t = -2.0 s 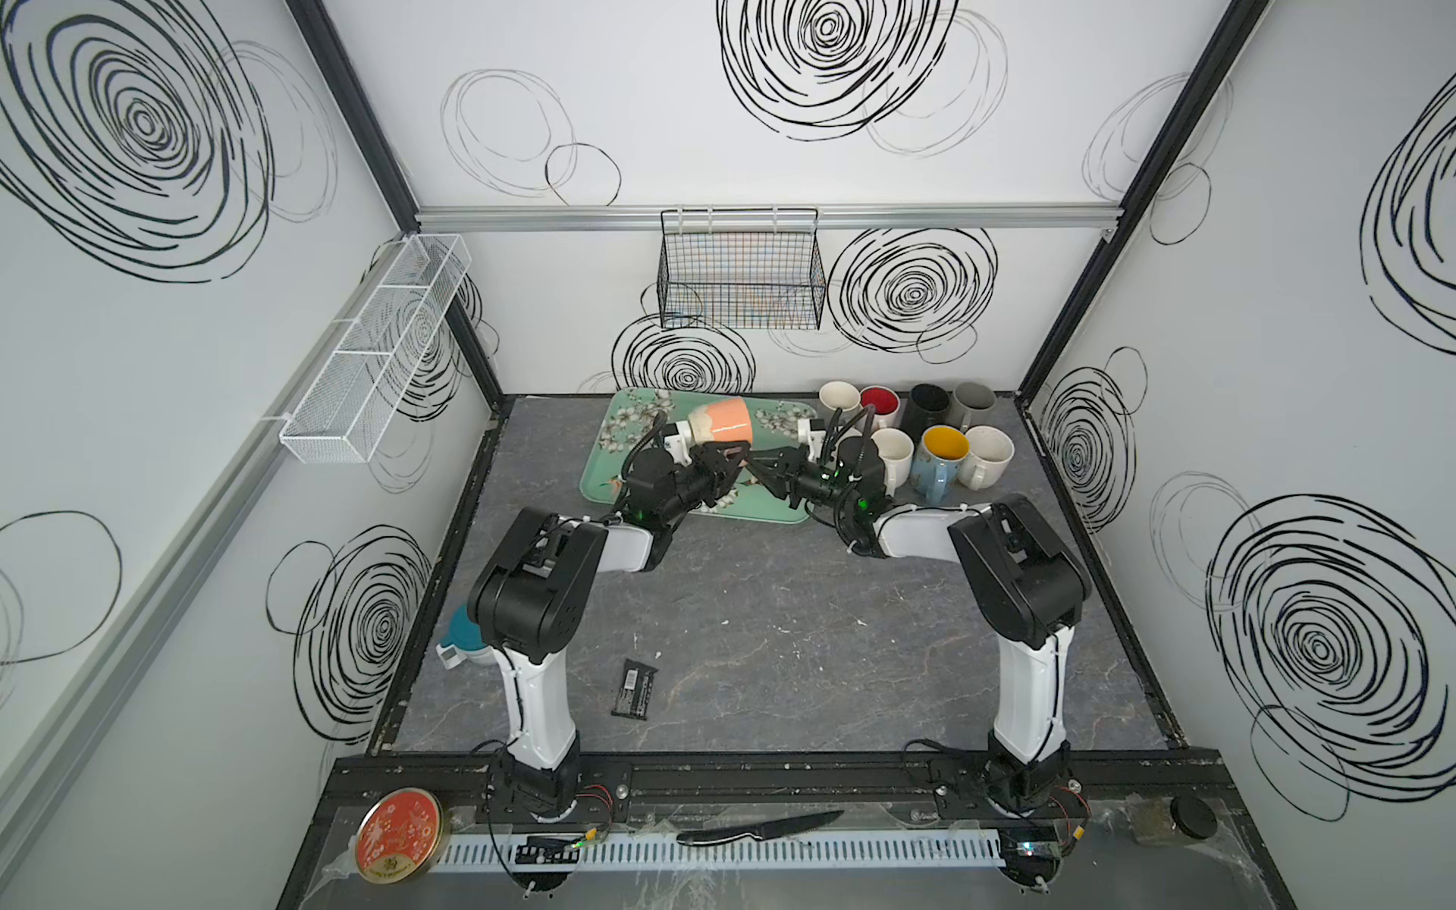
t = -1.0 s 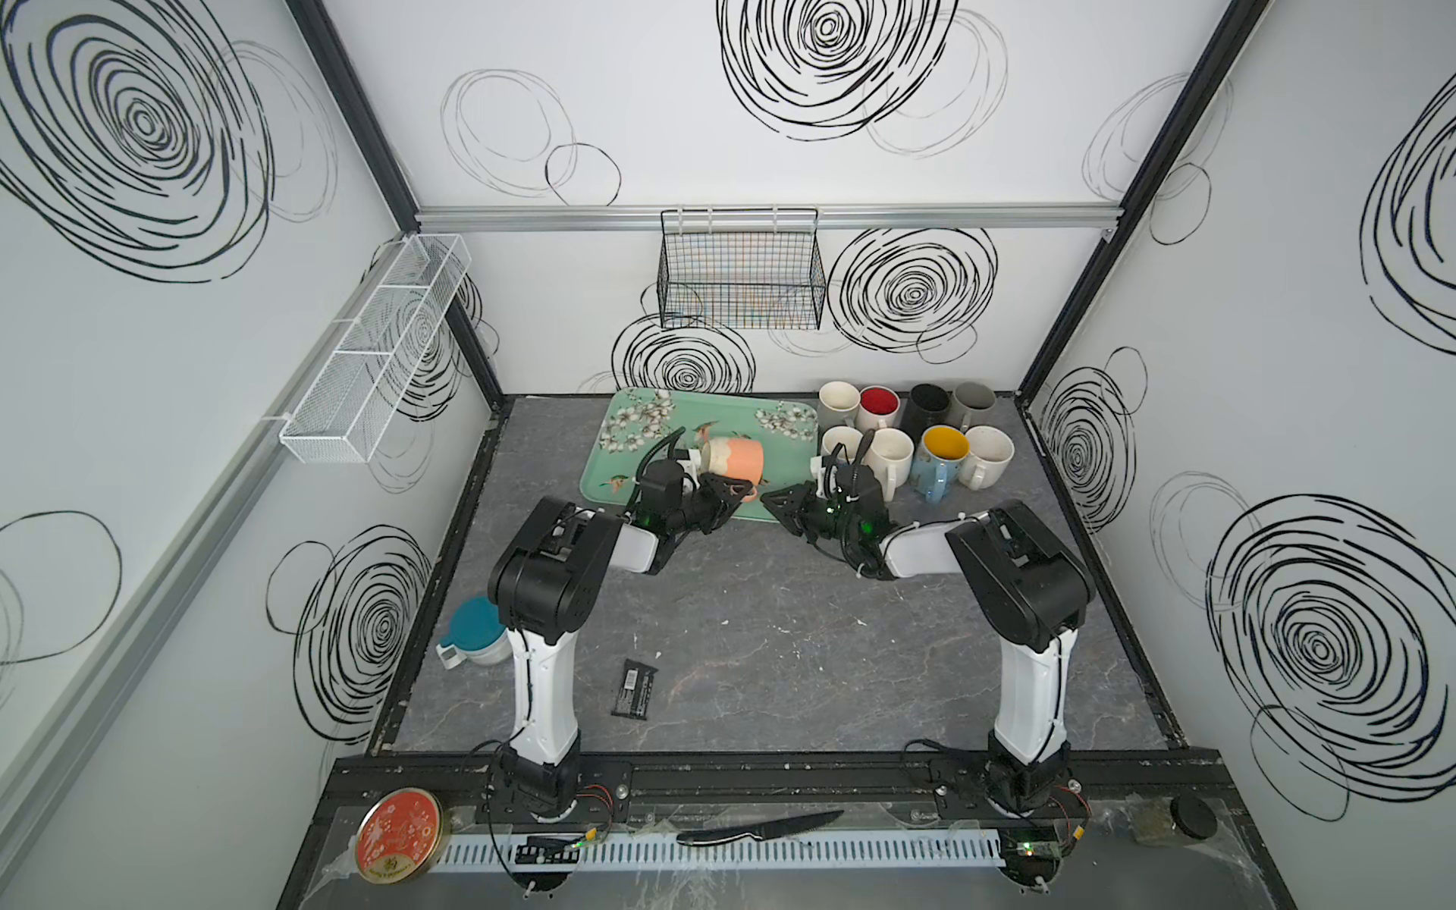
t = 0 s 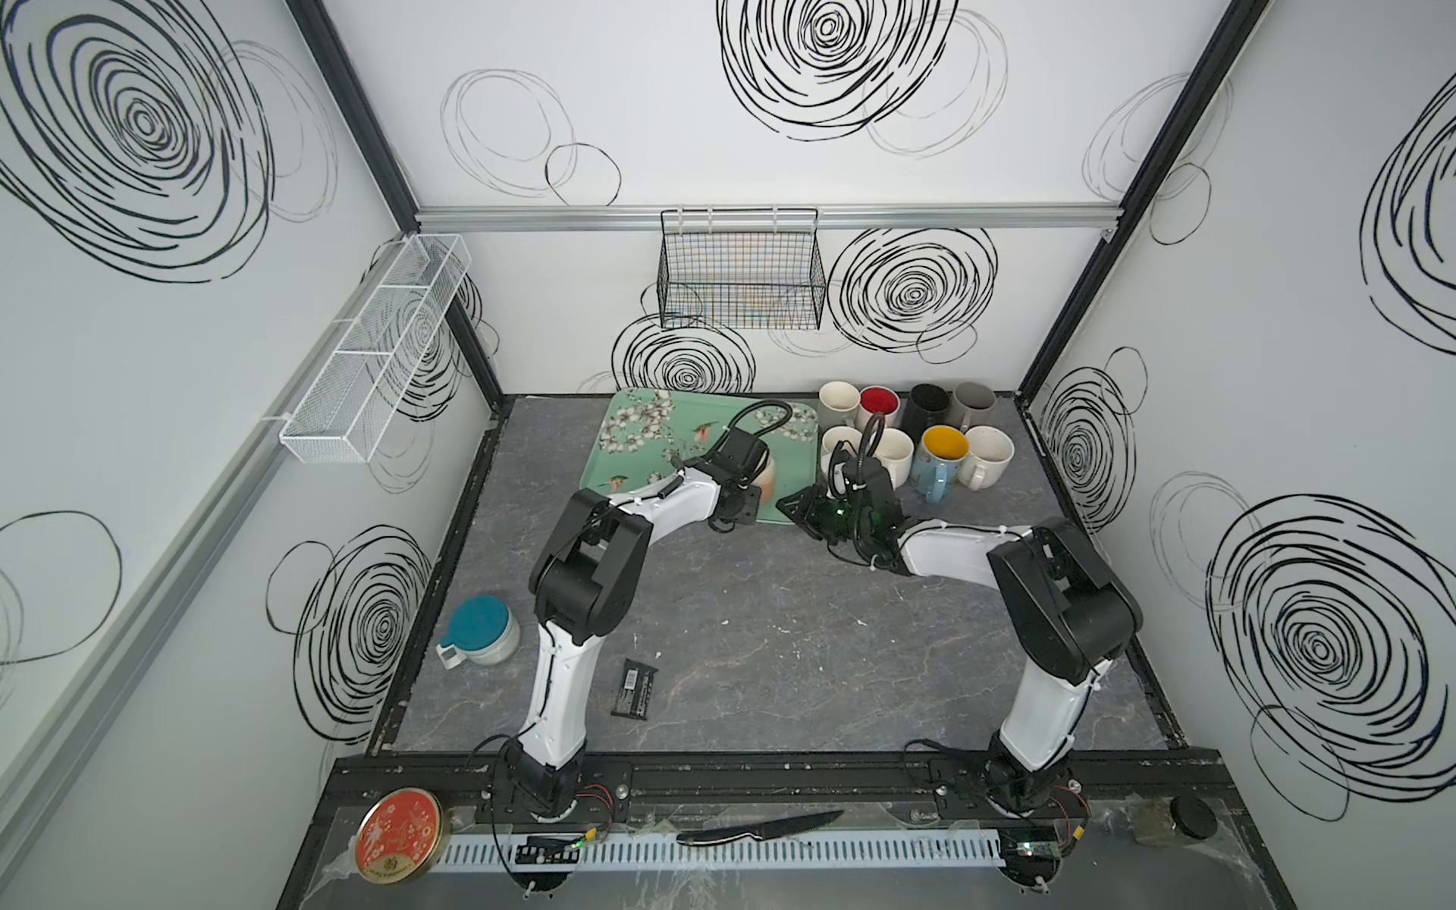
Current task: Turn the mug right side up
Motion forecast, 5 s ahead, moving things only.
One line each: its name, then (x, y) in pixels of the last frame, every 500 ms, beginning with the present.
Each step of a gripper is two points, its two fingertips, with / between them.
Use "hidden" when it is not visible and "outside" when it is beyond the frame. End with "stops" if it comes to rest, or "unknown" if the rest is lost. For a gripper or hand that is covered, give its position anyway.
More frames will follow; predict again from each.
orange and cream mug: (751, 473) (749, 471) (738, 466) (730, 450) (739, 413) (742, 391) (747, 395) (749, 399) (749, 402) (766, 405) (793, 409)
left gripper: (755, 496)/(749, 507) (753, 494)/(746, 505) (739, 488)/(734, 501) (729, 473)/(727, 486) (745, 439)/(746, 449) (753, 419)/(755, 428) (756, 420)/(759, 429) (758, 424)/(760, 433) (759, 427)/(760, 436) (766, 435)/(764, 445) (775, 447)/(770, 458)
right gripper: (776, 500)/(780, 510) (776, 500)/(780, 510) (774, 497)/(779, 506) (771, 485)/(774, 494) (760, 452)/(763, 463) (755, 432)/(758, 444) (760, 427)/(764, 442) (761, 428)/(767, 443) (761, 431)/(767, 444) (778, 435)/(783, 445) (802, 439)/(807, 448)

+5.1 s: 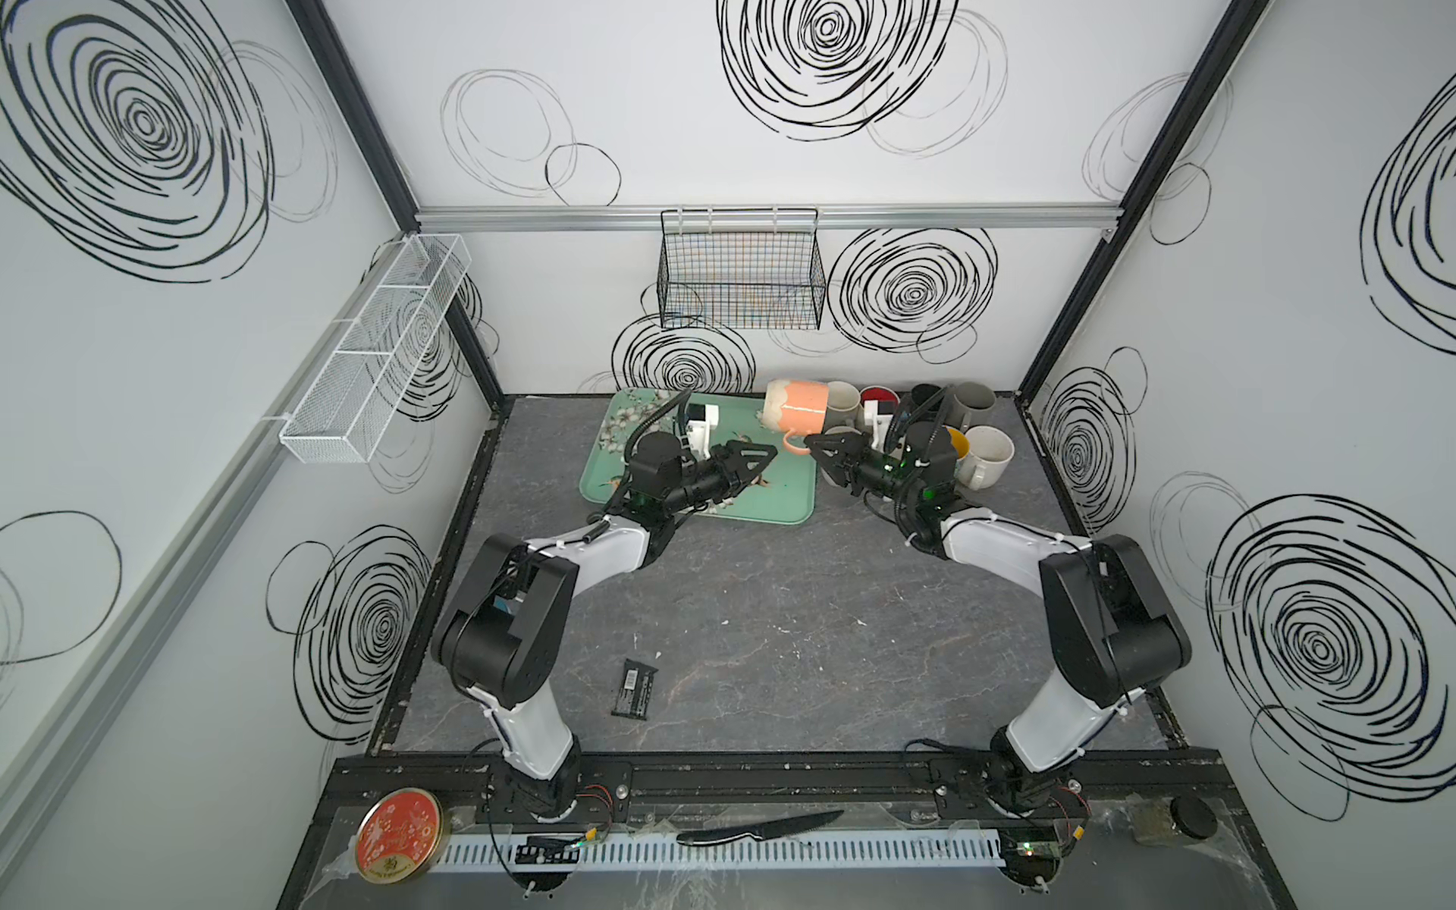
orange and cream mug: (796, 409) (835, 446) (842, 530) (838, 521) (837, 513) (846, 508) stops
left gripper: (776, 448)/(771, 460) (776, 460)/(771, 469) (771, 469)/(767, 478) (770, 480)/(764, 489) (765, 487)/(759, 496) (746, 475)/(741, 486) (702, 441)/(700, 456) (632, 468)/(638, 499) (612, 522)/(622, 555) stops
right gripper: (805, 439)/(810, 448) (849, 473)/(853, 482) (865, 530)/(867, 544) (849, 531)/(854, 545) (840, 530)/(847, 544) (852, 519)/(861, 532) (906, 490)/(906, 512) (983, 512)/(970, 539) (982, 520)/(968, 550) (980, 519)/(967, 549) (966, 519)/(954, 549)

